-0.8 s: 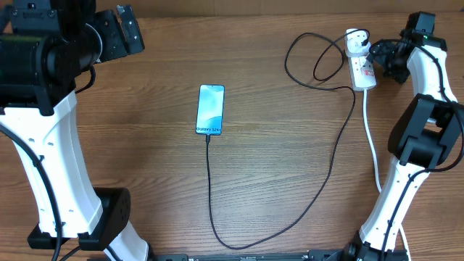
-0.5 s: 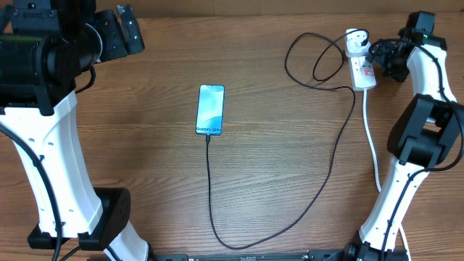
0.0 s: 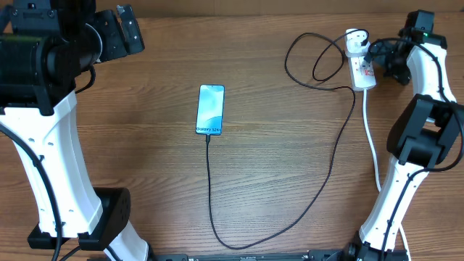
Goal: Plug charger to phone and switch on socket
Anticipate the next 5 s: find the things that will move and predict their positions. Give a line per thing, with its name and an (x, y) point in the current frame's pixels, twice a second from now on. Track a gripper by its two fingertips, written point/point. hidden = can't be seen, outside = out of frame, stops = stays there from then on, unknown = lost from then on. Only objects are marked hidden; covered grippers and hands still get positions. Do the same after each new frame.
robot's left gripper: (84, 43)/(134, 28) (84, 43)/(134, 28) (84, 43)/(134, 28) (84, 43)/(134, 28) (84, 43)/(134, 28) (83, 43)/(133, 28) (83, 43)/(133, 28) (83, 43)/(133, 28) (83, 43)/(133, 28) (82, 42)/(133, 28) (58, 26)/(115, 17)
robot's right gripper: (365, 61)/(391, 76) (372, 53)/(400, 70) (410, 41)/(450, 64) (427, 86)/outside (418, 144)/outside (364, 101)/(420, 91) (329, 140)/(372, 130) (319, 151)/(358, 142) stops

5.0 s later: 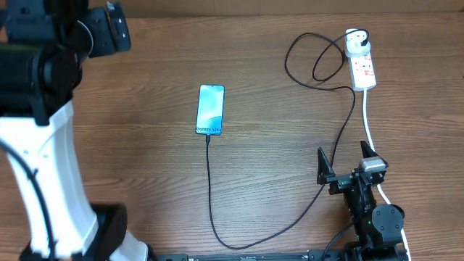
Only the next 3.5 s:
robot's left gripper: (58, 26)/(115, 17) (72, 53)/(131, 58) (105, 124)/(153, 128) (117, 149)/(160, 152) stops

